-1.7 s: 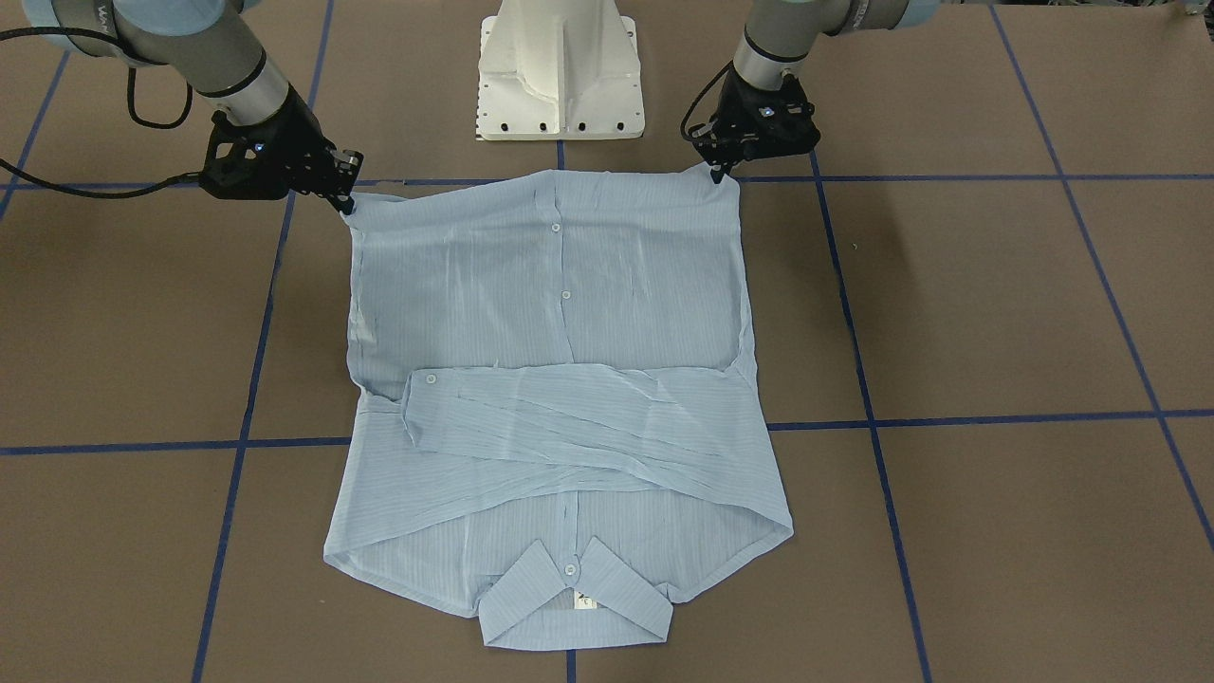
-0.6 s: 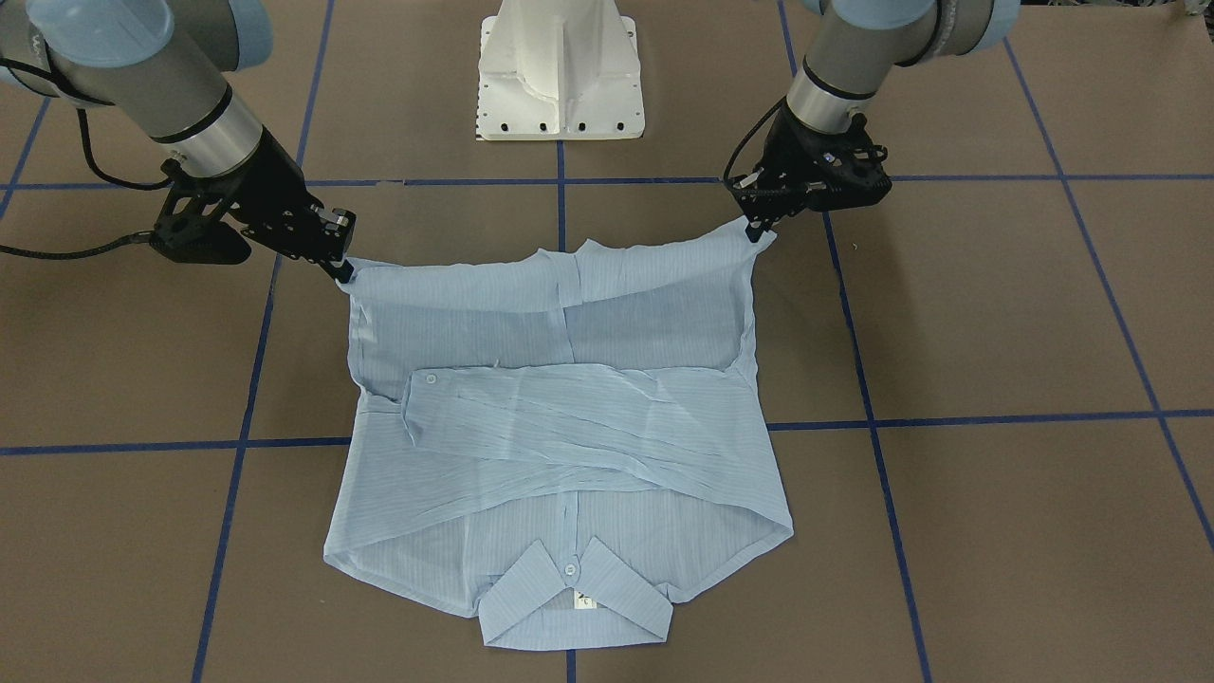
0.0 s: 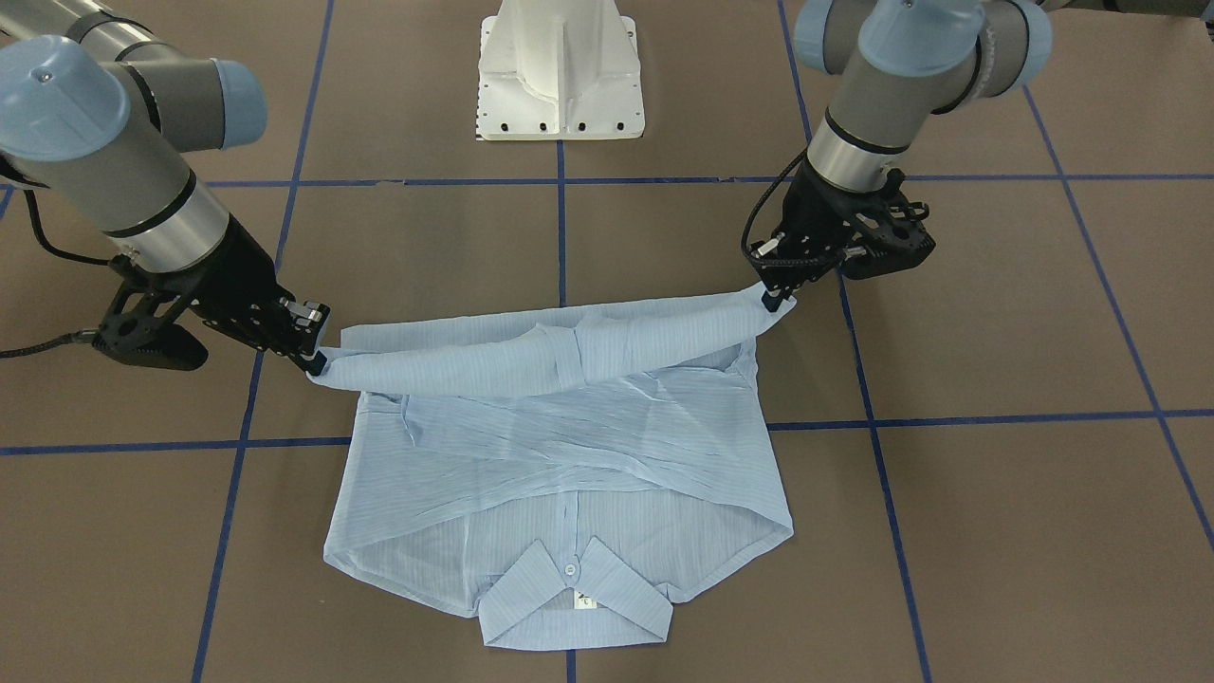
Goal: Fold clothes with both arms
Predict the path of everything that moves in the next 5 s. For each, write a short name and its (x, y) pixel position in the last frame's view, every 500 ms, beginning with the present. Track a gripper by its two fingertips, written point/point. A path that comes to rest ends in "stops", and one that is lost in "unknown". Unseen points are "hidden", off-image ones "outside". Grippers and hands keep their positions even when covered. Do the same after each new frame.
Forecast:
robot's left gripper: (770, 307)/(770, 307) (784, 387)/(783, 387) (793, 465)/(793, 466) (794, 493)/(794, 493) (799, 491)/(781, 497) (825, 475)/(763, 498) (823, 464)/(759, 486) (827, 460)/(763, 481) (832, 459)/(769, 481) (833, 458)/(770, 480) (839, 445)/(777, 465)
robot's right gripper: (319, 367)/(319, 367) (315, 423)/(315, 423) (315, 470)/(315, 470) (317, 486)/(317, 486) (331, 485)/(329, 484) (352, 470)/(298, 467) (361, 400)/(295, 403) (367, 384)/(320, 387) (368, 378)/(344, 380) (369, 373)/(351, 374) (342, 325)/(342, 325)

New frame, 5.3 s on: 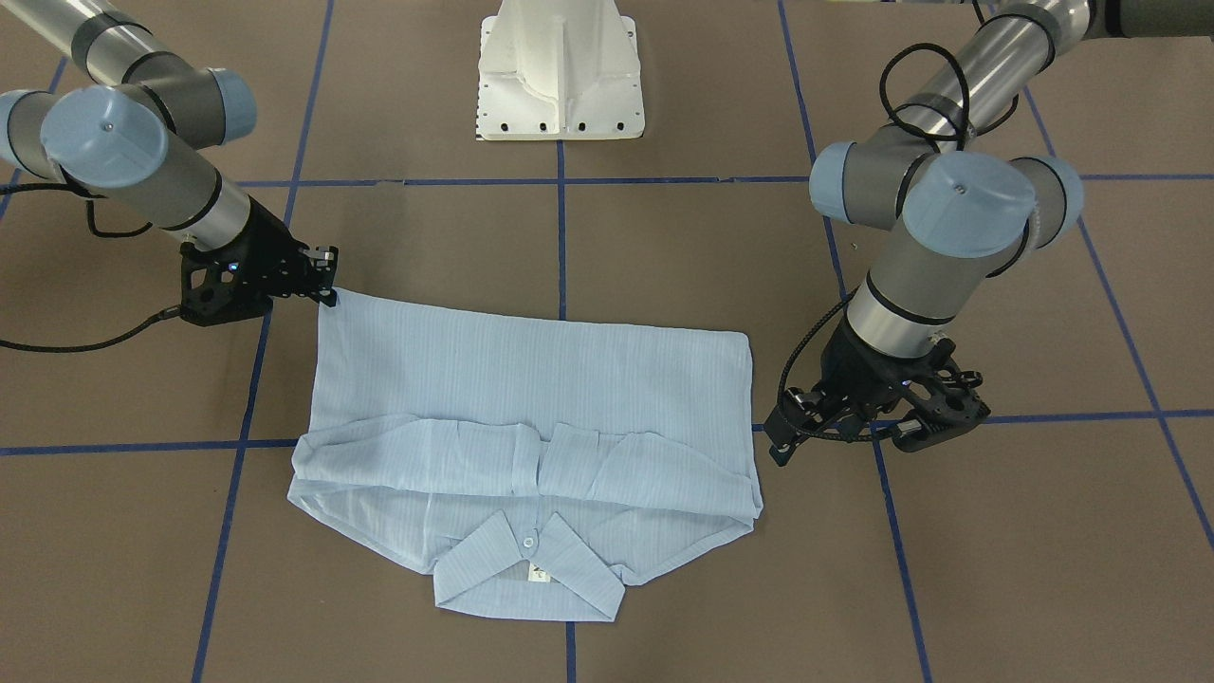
light blue button shirt: (527, 450) (459, 354) (445, 320) (439, 294) (433, 271) (433, 271) (433, 271) (433, 271) (433, 271) (452, 290) (472, 309)
robot's left gripper: (840, 436)/(777, 456) (822, 413)/(759, 431) (794, 373)/(732, 386) (727, 330)/(668, 341) (664, 256)/(611, 272) (652, 256)/(606, 273) (644, 266)/(602, 281) (640, 272)/(606, 285) (637, 274)/(610, 285) (622, 282)/(621, 283) (646, 341)/(646, 341)
robot's right gripper: (324, 279)/(323, 279) (327, 162)/(326, 162) (356, 77)/(355, 78) (407, 99)/(376, 118) (390, 126)/(332, 162) (384, 131)/(325, 167) (382, 134)/(323, 170) (382, 136)/(323, 172) (379, 138)/(320, 173) (376, 141)/(317, 176) (374, 147)/(314, 181)

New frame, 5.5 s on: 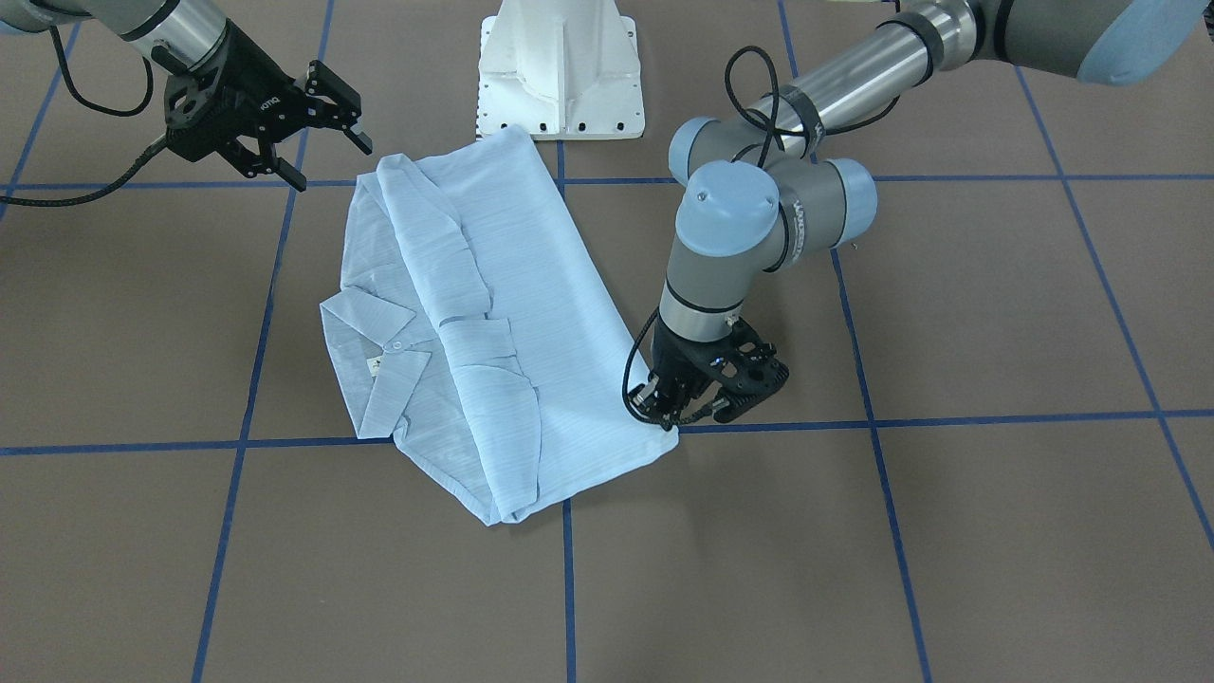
light blue button shirt: (493, 330) (515, 364) (538, 399) stops
robot's left gripper: (672, 466)/(672, 466) (681, 548)/(680, 548) (695, 563)/(674, 575) (747, 550)/(685, 580) (803, 465)/(741, 482) (837, 381)/(775, 389) (843, 366)/(782, 374) (844, 366)/(783, 375) (842, 366)/(782, 375) (841, 367)/(781, 376) (832, 366)/(772, 375)
robot's right gripper: (367, 156)/(306, 190) (364, 166)/(302, 198) (365, 182)/(302, 212) (390, 218)/(326, 245) (458, 238)/(391, 260) (514, 239)/(451, 260) (536, 239)/(481, 259) (534, 243)/(480, 263) (533, 244)/(480, 263) (536, 242)/(483, 262) (527, 248)/(474, 268)

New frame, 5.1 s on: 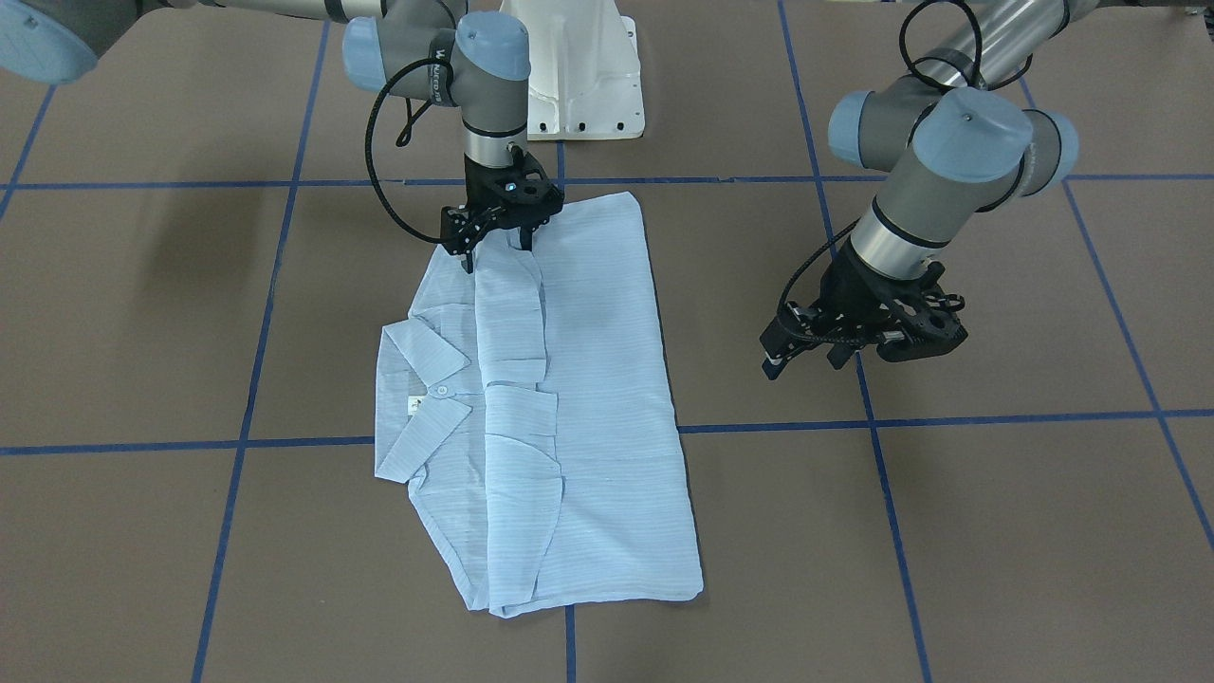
robot's left gripper: (829, 366)/(769, 375) (817, 362)/(757, 371) (810, 360)/(751, 368) (812, 361)/(752, 370) (812, 362)/(753, 371) (811, 362)/(752, 371) (807, 362)/(748, 370) (784, 357)/(724, 364) (770, 353)/(710, 361) stops
robot's right gripper: (523, 252)/(470, 271) (495, 250)/(440, 269) (482, 246)/(425, 265) (511, 233)/(455, 254) (518, 221)/(465, 243) (515, 222)/(463, 243) (504, 231)/(452, 252) (440, 254)/(381, 271) (371, 236)/(306, 251) (441, 251)/(376, 270) (488, 279)/(427, 304)

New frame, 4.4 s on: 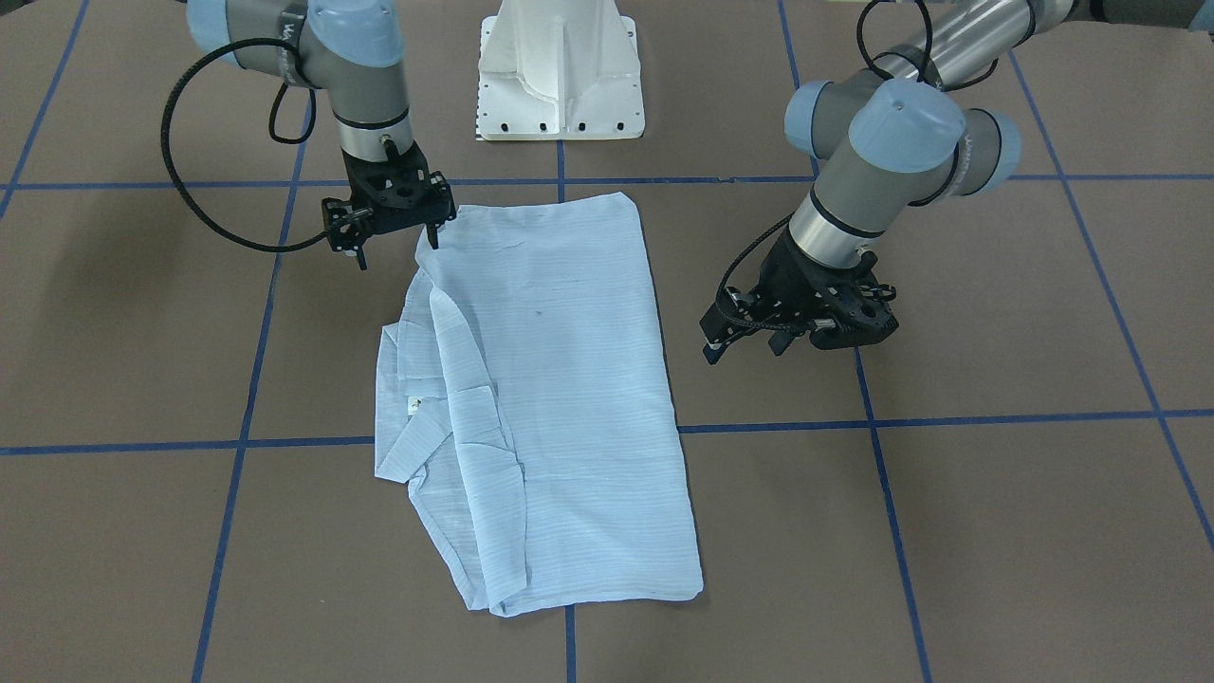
robot's left gripper: (770, 353)/(709, 360) (768, 350)/(707, 356) (765, 345)/(703, 349) (761, 339)/(698, 340) (756, 338)/(693, 338) (746, 337)/(681, 335) (738, 335)/(672, 332) (744, 335)/(678, 333) (706, 290)/(644, 292) (664, 226)/(609, 241) (651, 196)/(602, 213)
robot's right gripper: (430, 247)/(365, 267) (485, 275)/(423, 300) (487, 293)/(429, 318) (483, 293)/(425, 318) (464, 306)/(406, 331) (417, 332)/(355, 358) (347, 360)/(277, 387) (371, 355)/(300, 386) (392, 301)/(321, 334) (376, 258)/(305, 287) (379, 244)/(308, 271)

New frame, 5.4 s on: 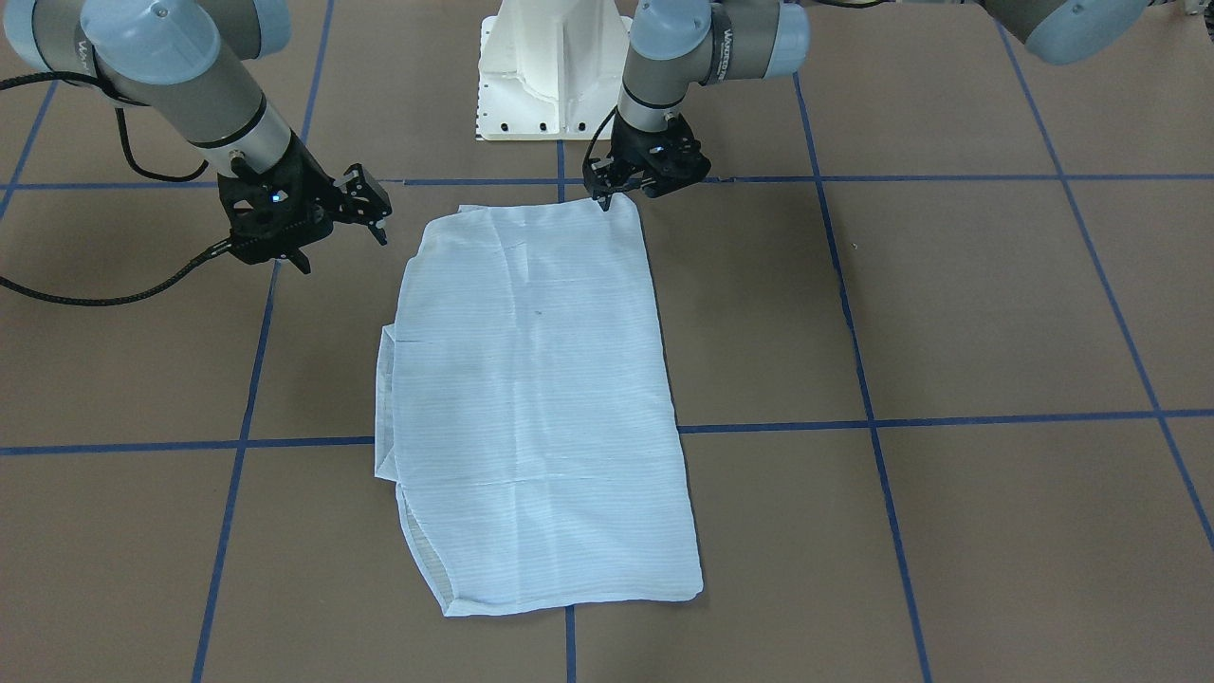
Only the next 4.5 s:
robot's left gripper: (644, 192)/(602, 207) (642, 201)/(606, 215) (634, 204)/(608, 213) (634, 204)/(608, 214) (633, 206)/(611, 214) (619, 208)/(617, 208) stops
robot's right gripper: (381, 242)/(311, 268) (381, 243)/(311, 269) (380, 244)/(310, 270) (379, 245)/(310, 271) (379, 245)/(309, 271) (381, 246)/(311, 271) (422, 240)/(354, 249) (481, 216)/(422, 204) (501, 207)/(449, 184) (503, 217)/(453, 192)

